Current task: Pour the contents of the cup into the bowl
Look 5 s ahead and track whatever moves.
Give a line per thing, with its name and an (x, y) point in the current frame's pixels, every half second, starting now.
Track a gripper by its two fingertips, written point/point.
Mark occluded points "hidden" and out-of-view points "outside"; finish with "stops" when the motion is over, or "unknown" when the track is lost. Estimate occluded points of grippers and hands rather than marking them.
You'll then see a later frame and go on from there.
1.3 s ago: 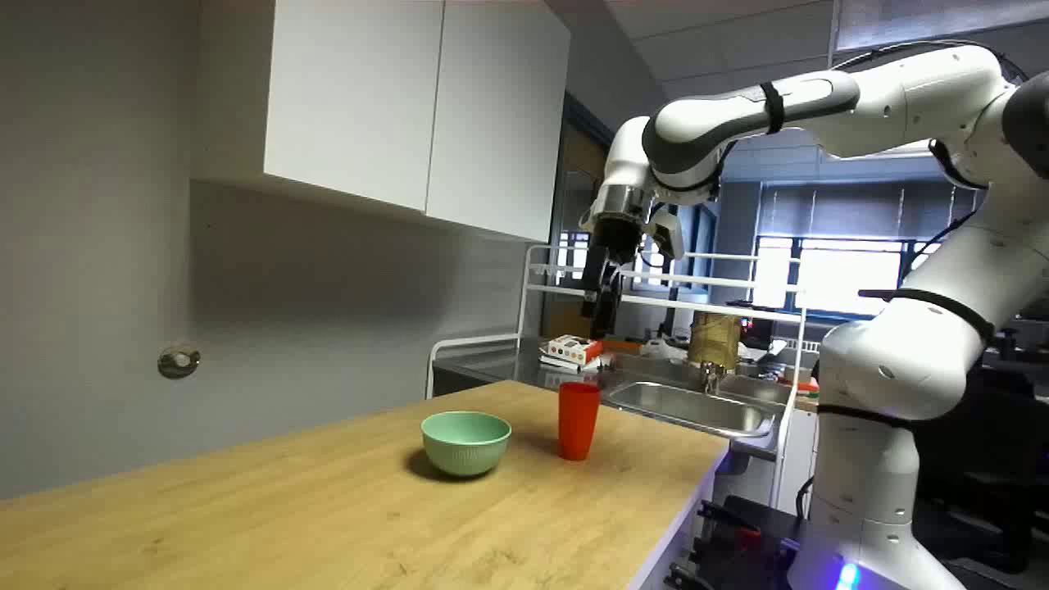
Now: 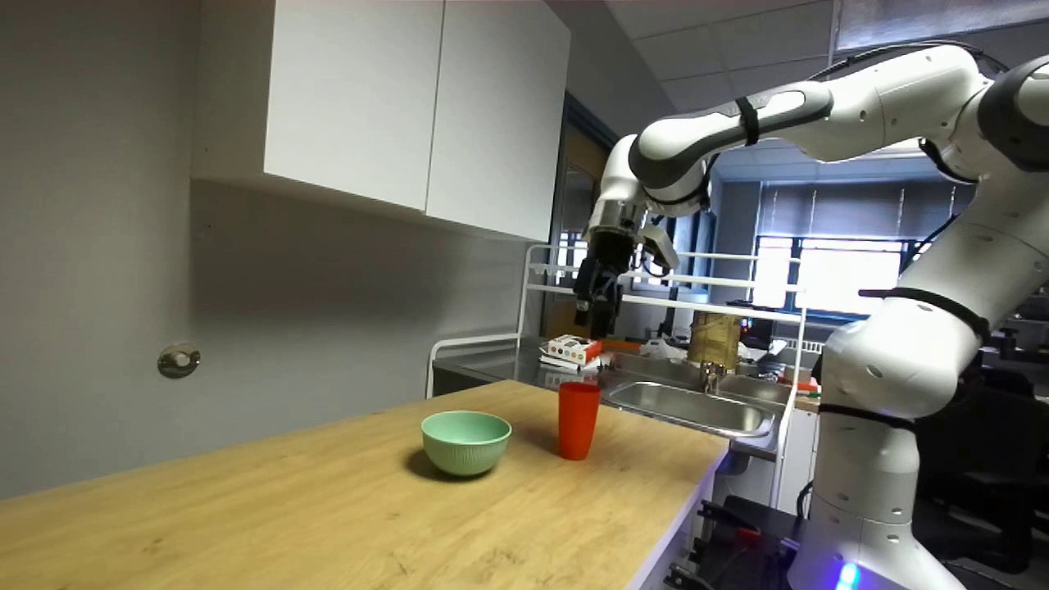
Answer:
red plastic cup: (577, 420) (577, 420) (577, 420) (577, 420) (575, 420) (545, 400) (522, 373) (505, 356) (499, 353) (497, 347) hidden
gripper: (599, 336)/(581, 327) (603, 360)/(577, 351) (611, 389)/(580, 381) (608, 408)/(577, 400) (591, 406)/(579, 403) (565, 385)/(564, 385) (535, 348)/(533, 348) (523, 337)/(521, 337) (516, 342)/(514, 343) (506, 330)/(504, 332) (505, 313)/(503, 314)

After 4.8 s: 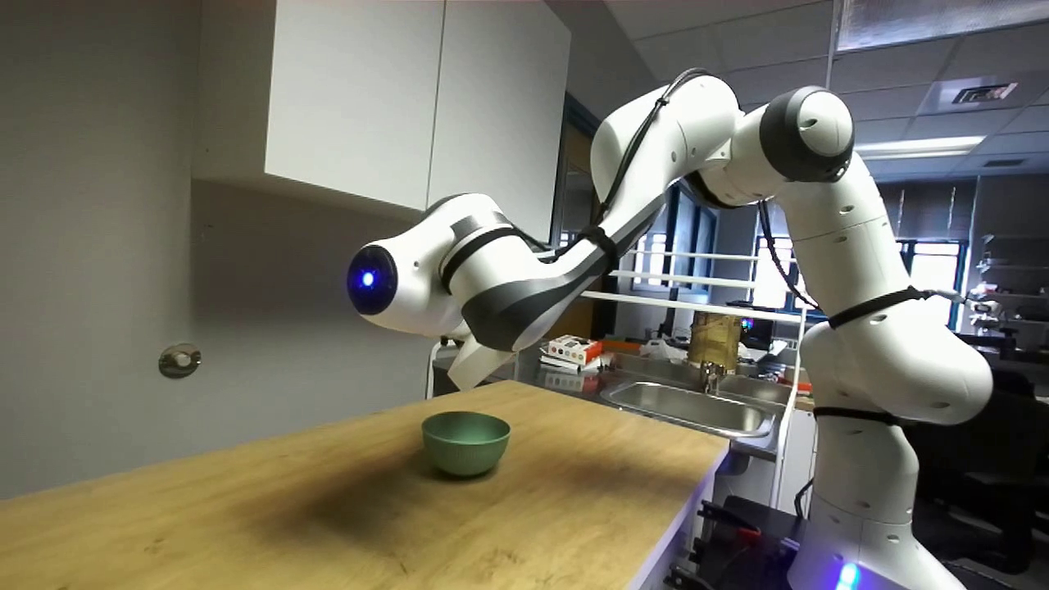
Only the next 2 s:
gripper: (503, 319)/(501, 321) (508, 302)/(506, 304) (508, 285)/(507, 287) (510, 278)/(508, 279) (503, 292)/(502, 293)

